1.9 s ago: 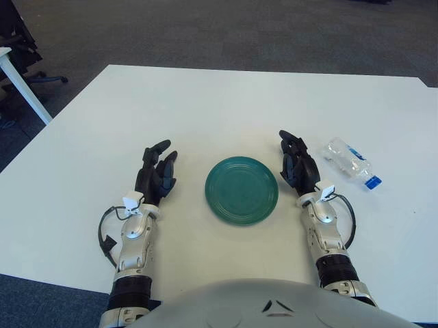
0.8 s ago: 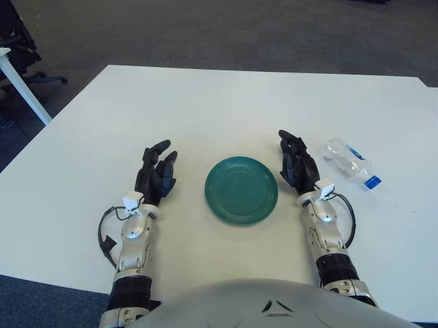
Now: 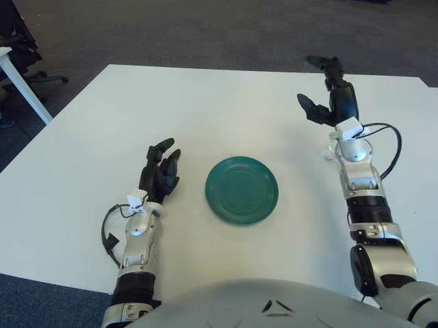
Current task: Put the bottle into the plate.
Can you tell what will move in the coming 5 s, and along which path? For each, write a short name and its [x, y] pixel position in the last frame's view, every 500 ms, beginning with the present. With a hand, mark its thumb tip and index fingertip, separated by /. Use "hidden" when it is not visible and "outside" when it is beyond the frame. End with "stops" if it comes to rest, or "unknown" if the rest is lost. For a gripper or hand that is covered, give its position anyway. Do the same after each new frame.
left robot hand: [174, 159]/[173, 140] [175, 158]/[175, 139] [175, 158]/[176, 139] [170, 160]/[173, 140] [159, 162]/[165, 142] [153, 165]/[161, 144] [153, 168]/[164, 144] [149, 168]/[163, 142] [145, 169]/[159, 142] [141, 169]/[156, 142] [137, 169]/[153, 142]
right robot hand: [299, 96]/[307, 59] [306, 89]/[318, 44] [324, 98]/[339, 46] [341, 118]/[357, 65] [338, 127]/[355, 79] [332, 132]/[355, 88] [325, 130]/[360, 95] [322, 135]/[363, 107] [329, 140]/[372, 112] [336, 145]/[379, 117] [336, 152]/[376, 124]

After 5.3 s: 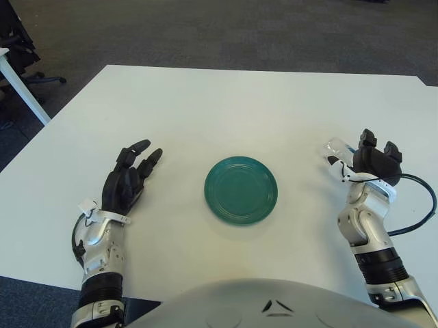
clear plastic bottle with blue cap: [350, 162] [349, 162] [347, 162] [347, 161] [348, 161] [347, 164] [345, 167] stops
left robot hand: [132, 169]/[149, 142] [126, 170]/[145, 143] [121, 172]/[142, 142] [120, 172]/[142, 142] [119, 172]/[142, 141] [118, 172]/[142, 141] [116, 172]/[141, 141] [115, 172]/[140, 141] [114, 172]/[139, 141] [113, 171]/[139, 139] [110, 170]/[138, 137]
right robot hand: [329, 158]/[366, 131] [319, 159]/[353, 131] [309, 159]/[342, 132] [310, 160]/[341, 132] [311, 160]/[342, 134] [313, 162]/[344, 136] [314, 164]/[346, 138] [316, 165]/[348, 141] stops

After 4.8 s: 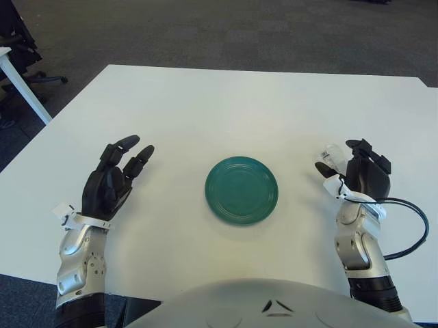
clear plastic bottle with blue cap: [345, 169] [345, 169] [345, 169] [345, 169] [345, 169] [345, 169] [345, 169] [346, 169] [347, 169] [348, 169] [355, 169]
left robot hand: [112, 169]/[139, 137] [108, 170]/[136, 137] [104, 170]/[133, 136] [103, 170]/[133, 136] [103, 169]/[133, 135] [103, 169]/[133, 135] [103, 169]/[133, 135] [103, 169]/[133, 135] [100, 171]/[131, 136] [98, 173]/[129, 137] [94, 177]/[128, 138]
right robot hand: [316, 163]/[346, 142] [315, 164]/[344, 145] [312, 164]/[340, 149] [313, 162]/[340, 147] [314, 160]/[338, 142] [316, 165]/[343, 143] [317, 169]/[347, 146] [319, 174]/[350, 150] [326, 173]/[357, 152] [334, 173]/[363, 154] [340, 177]/[369, 160]

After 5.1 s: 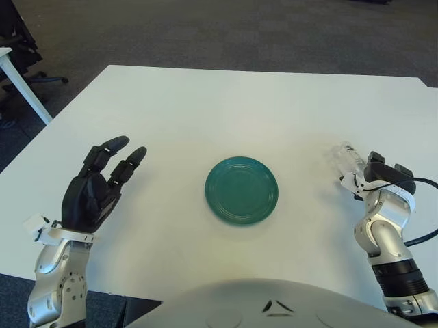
clear plastic bottle with blue cap: [357, 169] [359, 168] [360, 168] [360, 168] [360, 167] [360, 167] [360, 165] [359, 153] [355, 137] [331, 134] [283, 140]
left robot hand: [93, 178]/[128, 139] [90, 180]/[127, 139] [88, 183]/[126, 140] [86, 184]/[125, 141] [86, 185]/[125, 141] [86, 185]/[126, 141] [86, 185]/[126, 141] [86, 186]/[126, 141] stops
right robot hand: [342, 178]/[370, 161] [344, 179]/[372, 161] [346, 180]/[373, 161] [346, 182]/[372, 162] [347, 182]/[372, 163] [348, 182]/[372, 163] [349, 179]/[371, 160] [350, 169]/[371, 147] [347, 155]/[367, 128] [325, 153]/[341, 122] [282, 159]/[290, 128]

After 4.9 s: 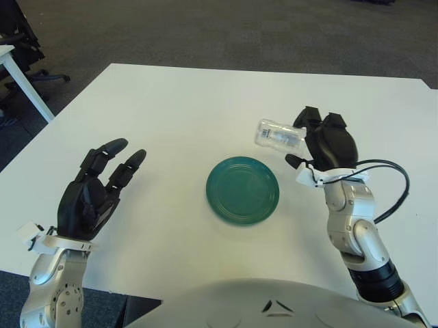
clear plastic bottle with blue cap: [287, 138] [266, 150] [244, 163] [236, 181] [235, 189] [238, 190] [239, 189] [242, 188] [245, 187] [245, 191] [245, 194]
left robot hand: [89, 185]/[127, 141] [92, 186]/[129, 142] [95, 187]/[131, 143] [97, 188]/[134, 143] [98, 188]/[136, 143] [98, 188]/[136, 143] [96, 190]/[135, 145] [87, 200]/[132, 150] [74, 207]/[125, 156] [67, 208]/[120, 156] [65, 207]/[118, 156]
right robot hand: [286, 156]/[294, 126] [266, 168]/[271, 136] [246, 180]/[248, 146] [238, 201]/[239, 163] [237, 211]/[237, 172] [240, 211]/[241, 173] [242, 209]/[243, 173] [244, 207]/[248, 171] [245, 206]/[250, 171] [246, 211]/[251, 175] [246, 215]/[250, 178]

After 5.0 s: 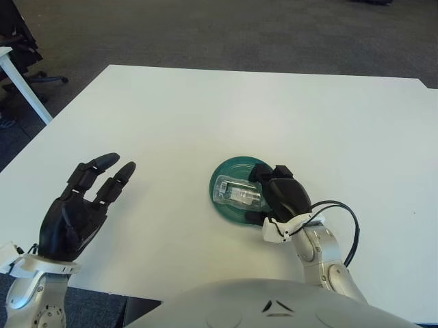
left robot hand: [65, 207]/[118, 156] [68, 204]/[121, 154] [72, 201]/[125, 152] [82, 197]/[132, 152] [92, 194]/[140, 152] [95, 192]/[141, 152] [95, 191]/[141, 152] [96, 190]/[141, 152] [96, 189]/[140, 152] [100, 188]/[142, 152] [105, 186]/[144, 152]
right robot hand: [246, 215]/[250, 178] [249, 215]/[247, 166] [249, 211]/[248, 159] [261, 188]/[264, 141] [272, 166]/[280, 123] [292, 168]/[301, 125] [314, 177]/[324, 133] [318, 186]/[327, 142] [310, 193]/[318, 153] [305, 196]/[313, 157] [304, 196]/[311, 158]

